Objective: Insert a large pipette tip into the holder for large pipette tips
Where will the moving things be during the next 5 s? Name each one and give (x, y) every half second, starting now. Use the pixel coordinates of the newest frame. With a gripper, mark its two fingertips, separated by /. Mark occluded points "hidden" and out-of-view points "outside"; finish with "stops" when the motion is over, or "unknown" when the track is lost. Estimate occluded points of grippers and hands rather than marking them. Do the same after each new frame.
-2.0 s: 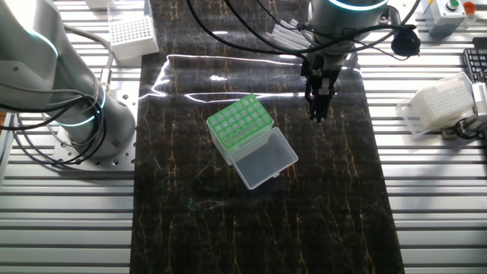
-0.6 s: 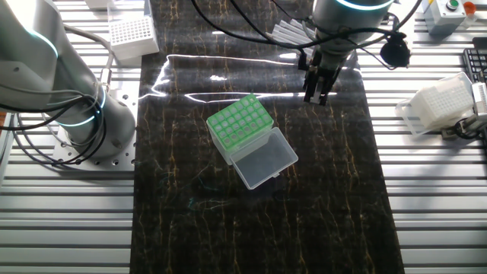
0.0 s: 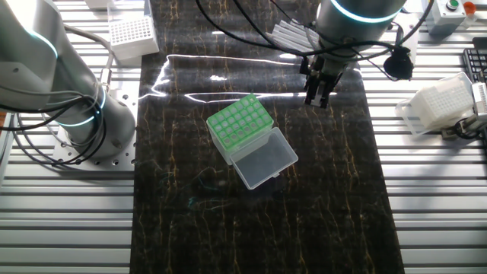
gripper: (310, 99)/(310, 99) (311, 99)/(311, 99) (310, 99)/(310, 99) (311, 98)/(311, 98) (313, 94)/(313, 94) (315, 90)/(315, 90) (323, 82)/(323, 82) (333, 70)/(333, 70) stops

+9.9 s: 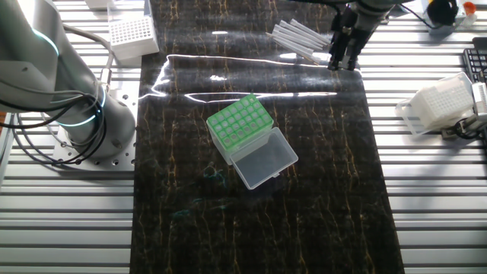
gripper: (332, 68)/(332, 68) (333, 67)/(333, 67) (327, 47)/(327, 47) (317, 40)/(317, 40) (311, 33)/(311, 33) (308, 37)/(308, 37) (305, 52)/(305, 52) (301, 46)/(301, 46) stops

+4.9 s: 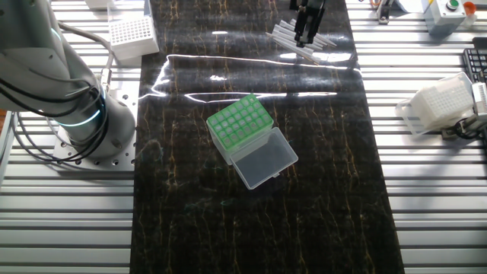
gripper: (300, 47)/(300, 47) (300, 47)/(300, 47) (299, 47)/(299, 47) (300, 46)/(300, 46) (300, 46)/(300, 46) (300, 47)/(300, 47) (300, 46)/(300, 46) (307, 38)/(307, 38) (312, 30)/(312, 30) (314, 31)/(314, 31) (315, 37)/(315, 37)

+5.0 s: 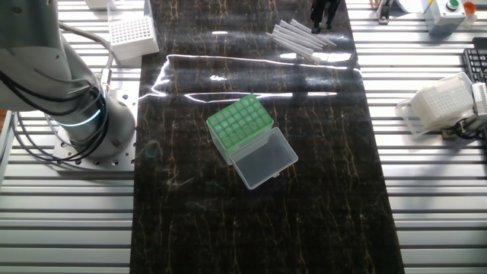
gripper: (314, 35)/(314, 35) (315, 43)/(315, 43) (319, 52)/(319, 52) (323, 53)/(323, 53) (325, 53)/(325, 53) (325, 55)/(325, 55) (325, 55)/(325, 56) (324, 55)/(323, 60) (323, 57)/(322, 62) stops

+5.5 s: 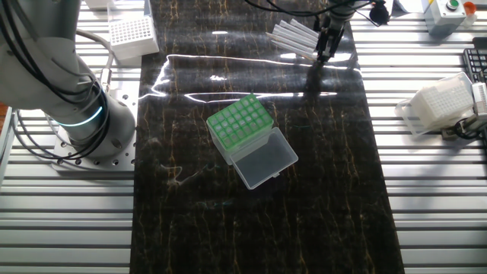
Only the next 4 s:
large translucent pipette tip: (297, 51) (296, 51) (297, 52) (302, 34) (298, 25) (294, 16) (285, 19) (274, 30) (265, 23)
gripper: (322, 58)/(321, 63) (321, 59)/(320, 65) (323, 59)/(323, 61) (329, 40)/(328, 42) (328, 29)/(327, 32) (322, 22)/(322, 25) (315, 26)/(315, 29) (306, 34)/(307, 37) (298, 21)/(299, 24)

